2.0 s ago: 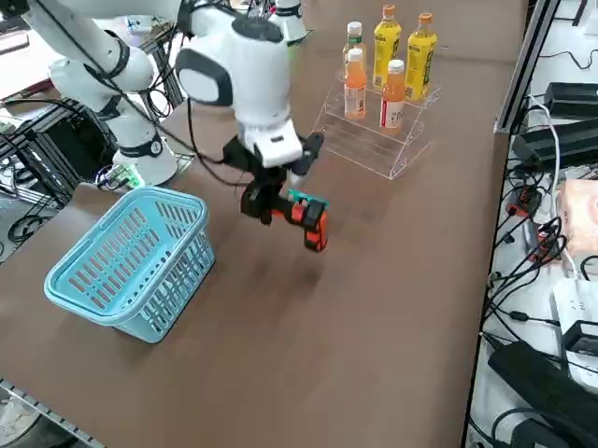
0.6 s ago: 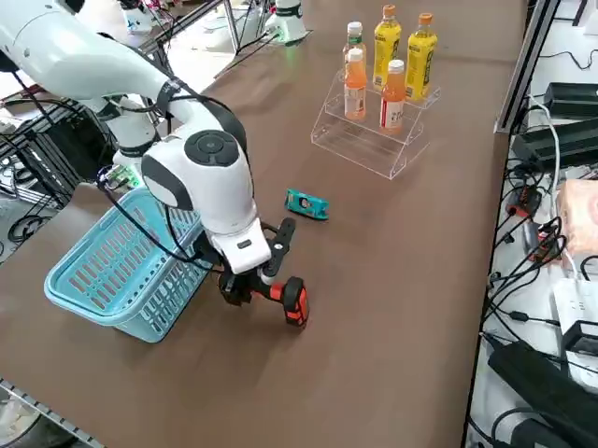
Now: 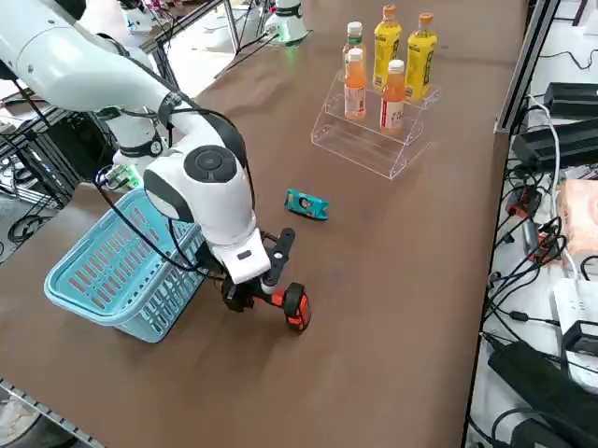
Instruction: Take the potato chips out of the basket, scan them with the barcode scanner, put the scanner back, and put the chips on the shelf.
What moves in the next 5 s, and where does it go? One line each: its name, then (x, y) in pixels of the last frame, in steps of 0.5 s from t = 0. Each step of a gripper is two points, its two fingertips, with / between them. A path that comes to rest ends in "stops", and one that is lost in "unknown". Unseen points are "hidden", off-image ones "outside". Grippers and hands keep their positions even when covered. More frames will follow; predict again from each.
gripper: (249, 305)/(255, 292) (248, 308)/(254, 294) (248, 308)/(254, 294) (247, 310)/(255, 292) (246, 313)/(256, 289) (244, 313)/(259, 279) (258, 269)/(275, 236) (275, 231)/(291, 199) (300, 191)/(314, 164) (314, 172)/(330, 149) (323, 167)/(342, 152)

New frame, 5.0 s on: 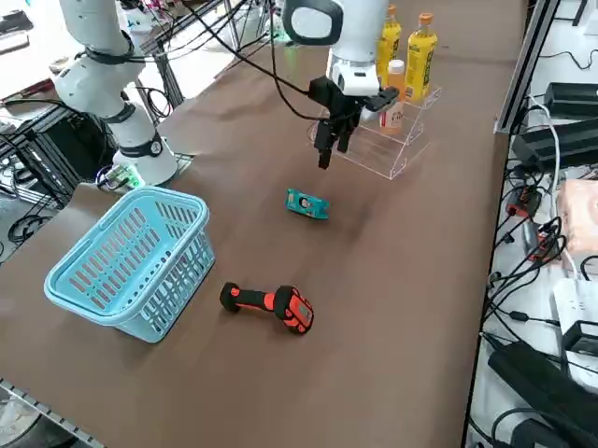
gripper: (323, 167)/(342, 152) (328, 185)/(347, 172) (314, 200)/(334, 188) (306, 201)/(327, 191) (300, 204)/(321, 193) (297, 205)/(318, 196) (296, 206)/(315, 197) (294, 207)/(312, 199) (294, 209)/(310, 201) stops

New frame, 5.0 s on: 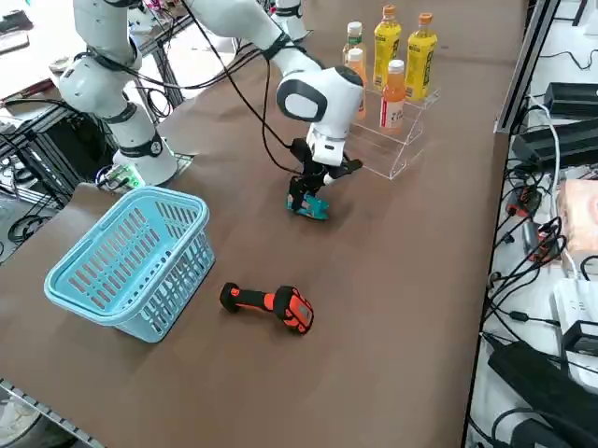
teal potato chip pack: (307, 206) (316, 188) (325, 169) (336, 150) (349, 132) (351, 135) (354, 139) (354, 142) (353, 146) stops
gripper: (296, 209)/(307, 204) (301, 202)/(311, 197) (314, 179)/(324, 174) (328, 151)/(337, 145) (339, 138)/(348, 131) (344, 143)/(353, 136) (345, 144)/(354, 138) (345, 145)/(354, 138) (344, 146)/(355, 138) (343, 146)/(356, 137) (343, 147)/(362, 132)

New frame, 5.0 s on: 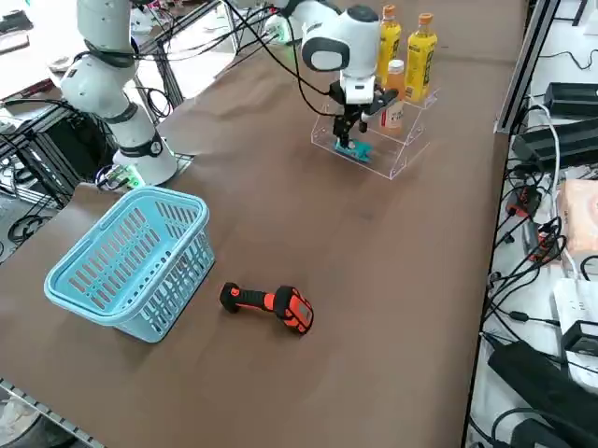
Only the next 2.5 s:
gripper: (343, 147)/(362, 132) (348, 131)/(368, 114) (338, 136)/(358, 116) (318, 123)/(340, 100) (307, 81)/(332, 58) (297, 82)/(323, 60)

